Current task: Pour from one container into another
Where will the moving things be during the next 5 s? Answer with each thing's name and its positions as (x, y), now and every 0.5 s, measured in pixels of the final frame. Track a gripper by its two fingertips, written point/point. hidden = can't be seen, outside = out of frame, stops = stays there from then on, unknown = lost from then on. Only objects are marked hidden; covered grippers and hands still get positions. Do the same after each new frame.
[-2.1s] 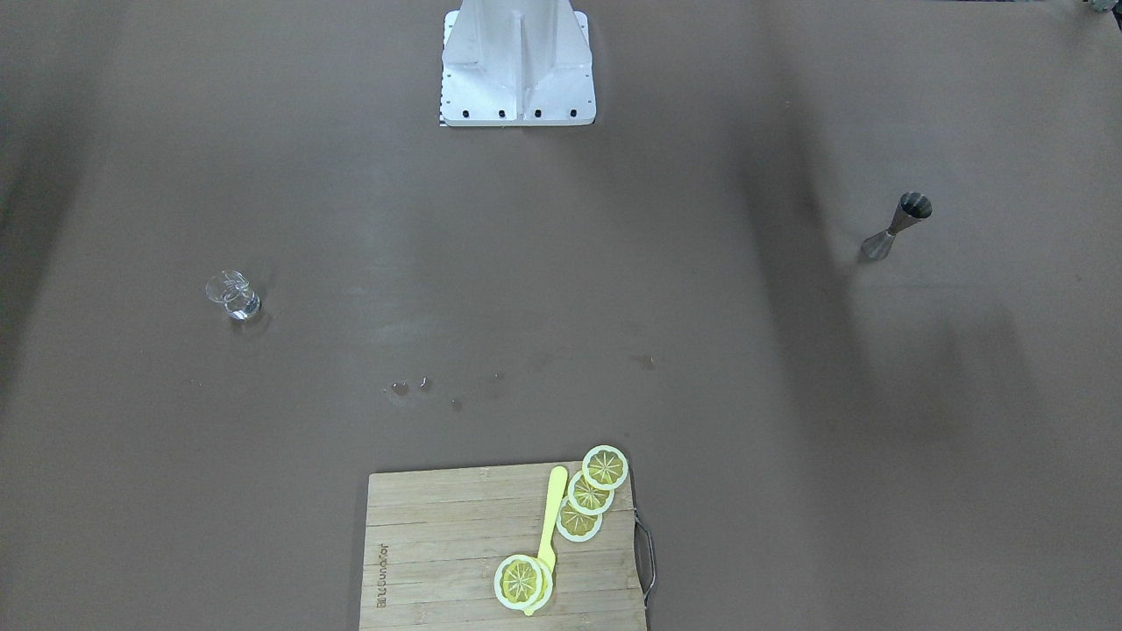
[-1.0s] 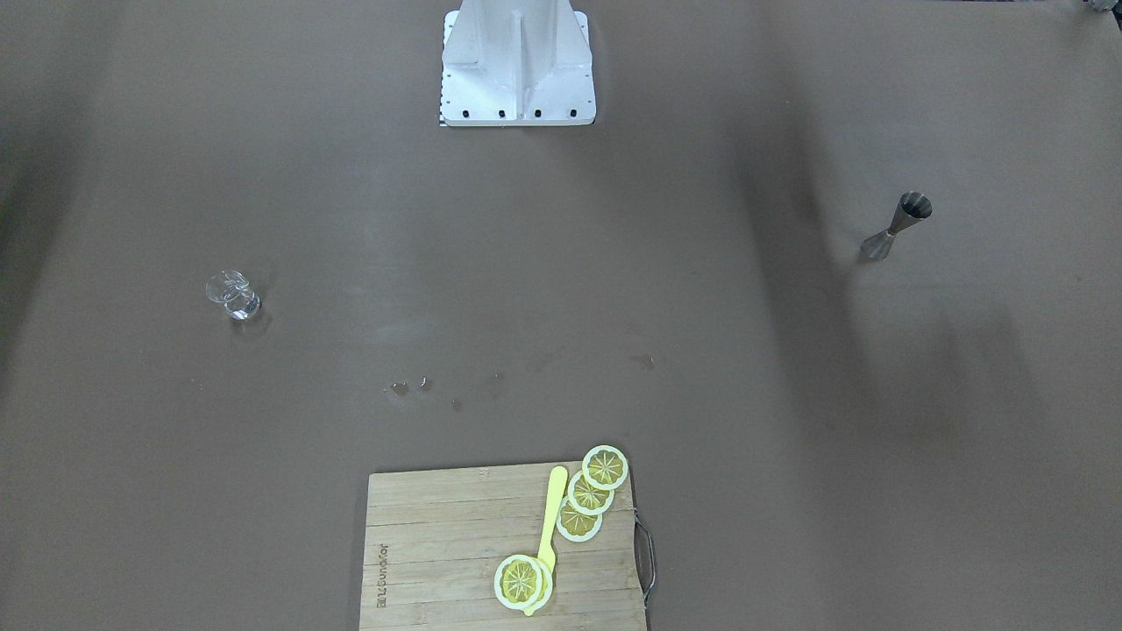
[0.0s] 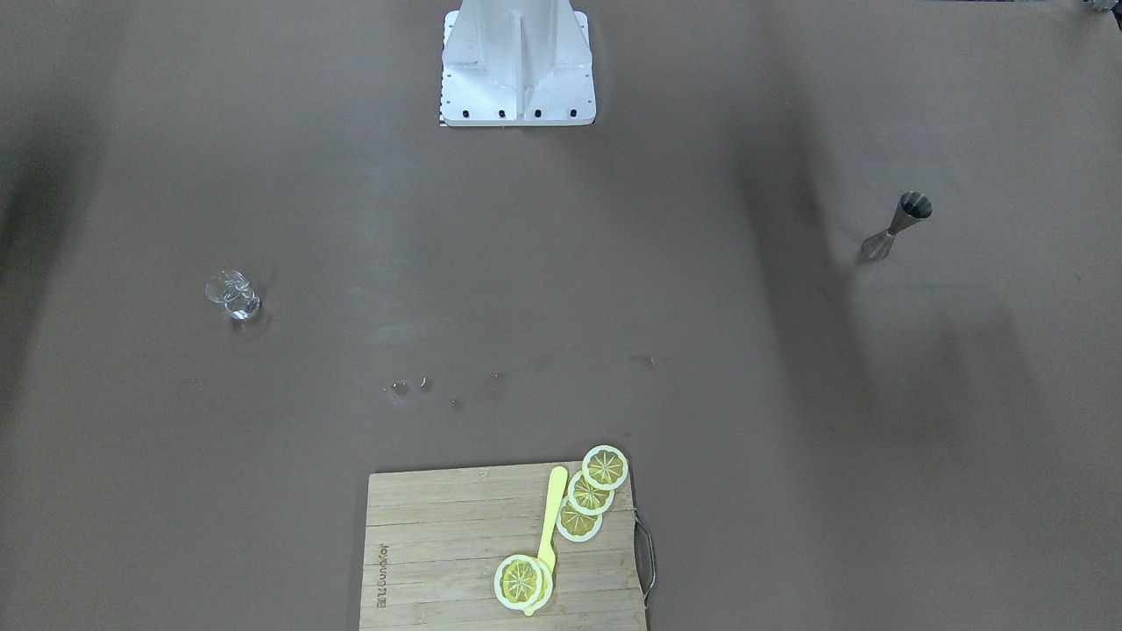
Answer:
robot's right gripper: outside outside outside outside (47, 262)/(8, 328) (70, 275)/(37, 341) (123, 287)/(97, 350) (156, 281)/(134, 341) (176, 274)/(159, 332) (194, 268)/(180, 324) (213, 271)/(200, 326)

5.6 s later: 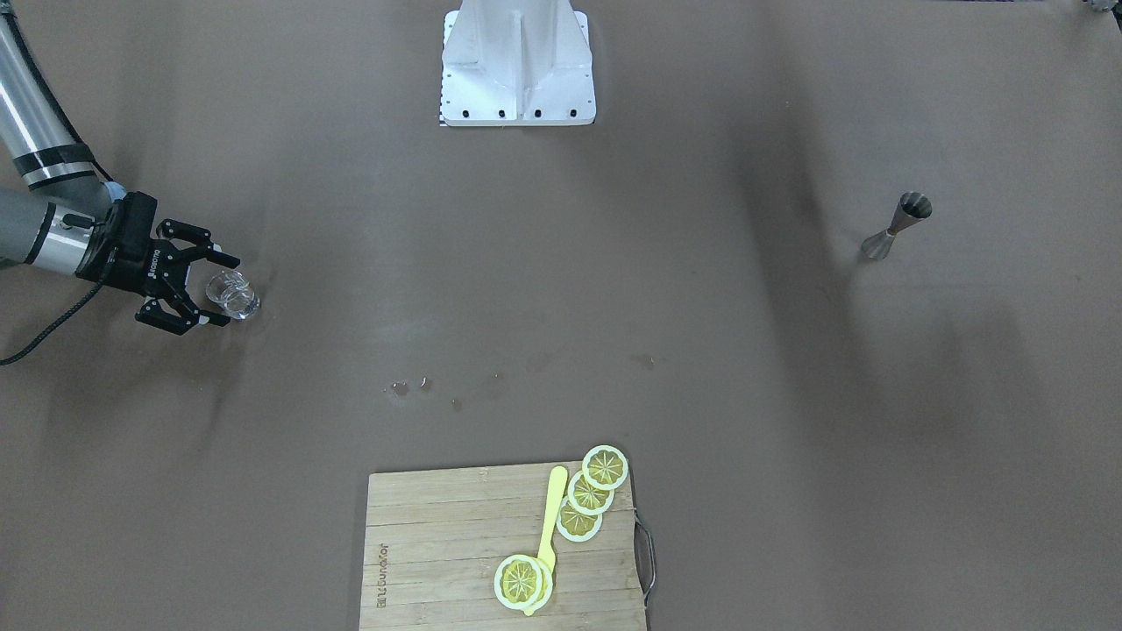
small clear glass cup: (233, 294) (234, 291) (235, 288) (216, 297) (190, 310) (165, 323) (157, 317) (157, 300) (158, 285) (162, 279) (166, 274)
robot's left gripper: outside outside outside outside outside/(1066, 250) (1058, 242)/(986, 216) (1037, 205)/(966, 180) (1022, 192)/(952, 170) (1013, 180)/(943, 159) (982, 168)/(916, 156) (948, 164)/(886, 151)
robot's right gripper: (230, 267)/(220, 321) (233, 269)/(225, 316) (235, 274)/(229, 313) (233, 285)/(227, 314) (208, 298)/(199, 327) (172, 318)/(157, 349) (155, 318)/(139, 353) (159, 293)/(142, 330) (170, 271)/(154, 310) (180, 266)/(166, 305) (188, 263)/(176, 302)

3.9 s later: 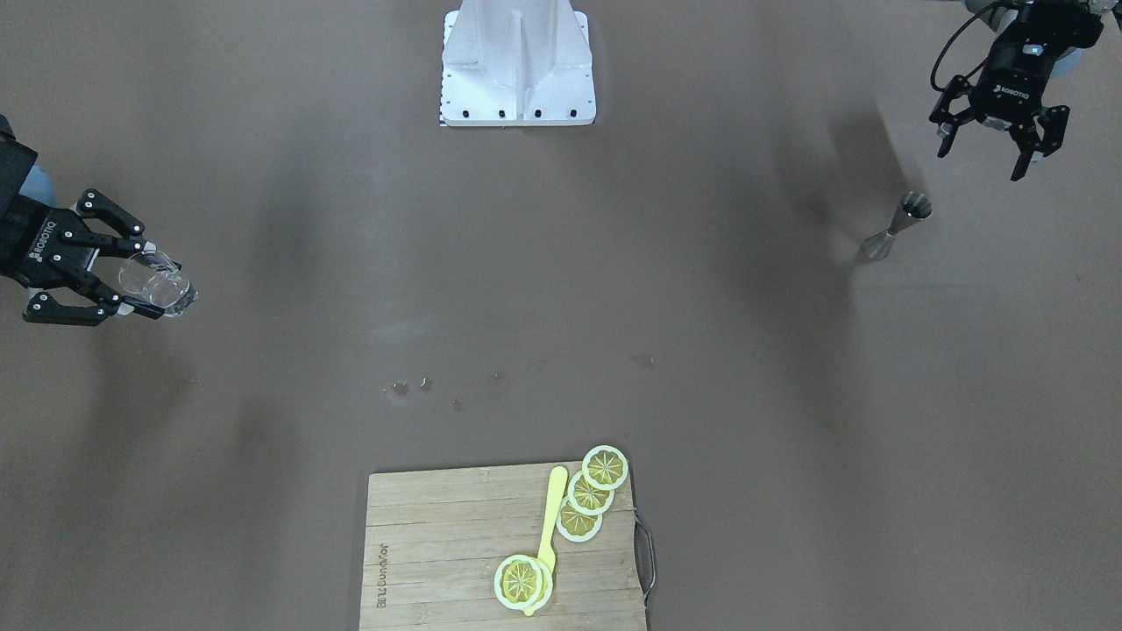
small clear glass cup: (158, 286) (162, 280) (166, 274) (170, 269) (152, 262) (142, 261) stops
robot's left gripper: (1015, 180)/(946, 159) (985, 170)/(919, 157) (955, 165)/(892, 152) (936, 163)/(875, 153) (916, 167)/(856, 159) (922, 185)/(863, 181) (929, 207)/(874, 206) (923, 225)/(872, 226) (921, 239)/(879, 242) (907, 245)/(895, 246) (890, 239)/(877, 240)
robot's right gripper: (169, 274)/(153, 313) (179, 266)/(165, 305) (187, 263)/(174, 303) (182, 257)/(170, 297) (159, 250)/(147, 291) (153, 248)/(141, 289) (141, 247)/(129, 288) stops

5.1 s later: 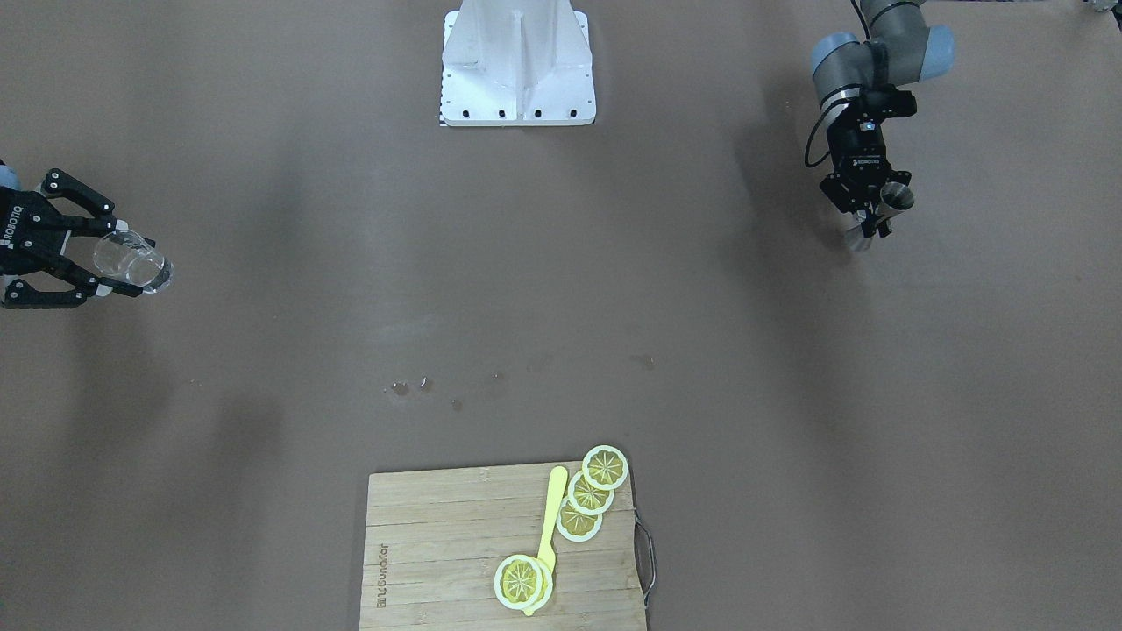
small clear glass cup: (133, 261) (124, 256) (114, 250) (112, 247) (140, 253) (167, 259) (184, 264) (182, 267) (181, 270) (214, 275) (254, 280)
steel double-cone jigger: (880, 216) (801, 210) (723, 204) (651, 208) (606, 251) (562, 294) (532, 315) (526, 301) (520, 286) (507, 275) (494, 264)
robot's left gripper: (884, 238)/(872, 239) (806, 232)/(792, 233) (725, 226)/(710, 226) (658, 241)/(642, 240) (583, 312)/(566, 310) (561, 357)/(543, 354) (530, 350)/(512, 345) (520, 337)/(504, 333) (527, 322)/(511, 317) (504, 301)/(489, 295) (494, 297)/(479, 291)
robot's right gripper: (142, 249)/(131, 290) (146, 256)/(135, 297) (127, 242)/(116, 284) (122, 234)/(109, 278) (148, 249)/(129, 296) (193, 241)/(173, 288) (207, 254)/(187, 301) (211, 240)/(194, 285) (188, 255)/(173, 300) (184, 262)/(174, 309) (242, 274)/(237, 322)

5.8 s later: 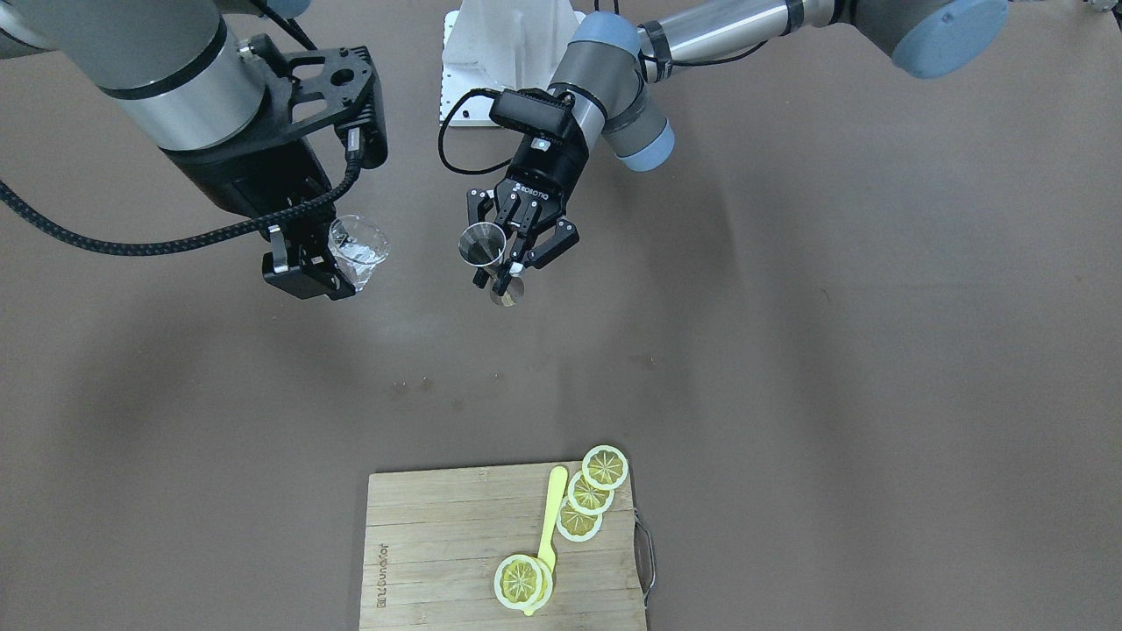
small clear glass cup: (354, 254) (389, 251) (423, 249) (424, 240) (423, 234) (422, 230) (426, 231) (438, 241) (449, 251) stops
robot's right gripper: (339, 250)/(342, 294) (371, 245)/(376, 288) (401, 245)/(407, 287) (410, 234)/(418, 276) (412, 225)/(420, 267) (413, 221)/(422, 264) (406, 213)/(415, 257) (418, 224)/(429, 268) (426, 234)/(438, 278) (429, 237)/(442, 281) (446, 238)/(461, 281)

